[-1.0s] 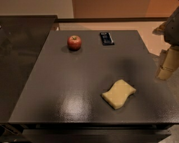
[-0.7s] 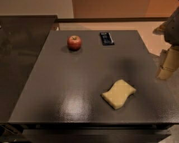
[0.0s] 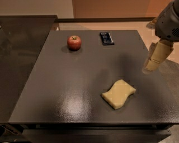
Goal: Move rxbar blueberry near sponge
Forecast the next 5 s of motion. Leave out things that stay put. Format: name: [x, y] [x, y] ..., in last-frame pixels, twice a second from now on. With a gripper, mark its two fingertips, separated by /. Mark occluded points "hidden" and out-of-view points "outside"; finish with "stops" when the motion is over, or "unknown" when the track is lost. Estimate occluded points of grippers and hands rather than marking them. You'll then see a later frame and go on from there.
robot gripper: [146, 72]/[147, 26] [135, 60]/[141, 20] [128, 49]/[138, 14] [120, 41]/[135, 10] [112, 39]/[129, 12] [105, 37]/[124, 15] [102, 36]/[125, 20] [98, 36]/[126, 25] [96, 38]/[126, 30] [96, 40]/[126, 32] [97, 41]/[124, 34]

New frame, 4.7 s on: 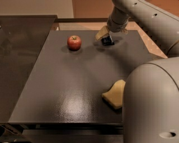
dark blue snack bar: [107, 39] [107, 39] [107, 39] [107, 38] [109, 38] [112, 37] [113, 38] [113, 40] [113, 46] [111, 54] [111, 63]
robot gripper: [96, 40]/[126, 33] [98, 41]/[123, 34] [101, 41]/[118, 36] [104, 41]/[115, 38] [107, 41]/[116, 38] [111, 41]/[119, 37] [113, 42]/[120, 38] [115, 45]/[121, 41] [116, 52]/[121, 47] [117, 61]/[122, 56] [117, 71]/[122, 66]

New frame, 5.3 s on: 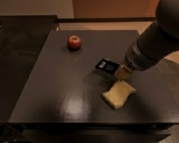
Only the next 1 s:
dark blue snack bar: [111, 69] [113, 74] [118, 80]
robot gripper: [117, 77]/[123, 71] [118, 81]/[123, 75] [117, 85]/[123, 78]

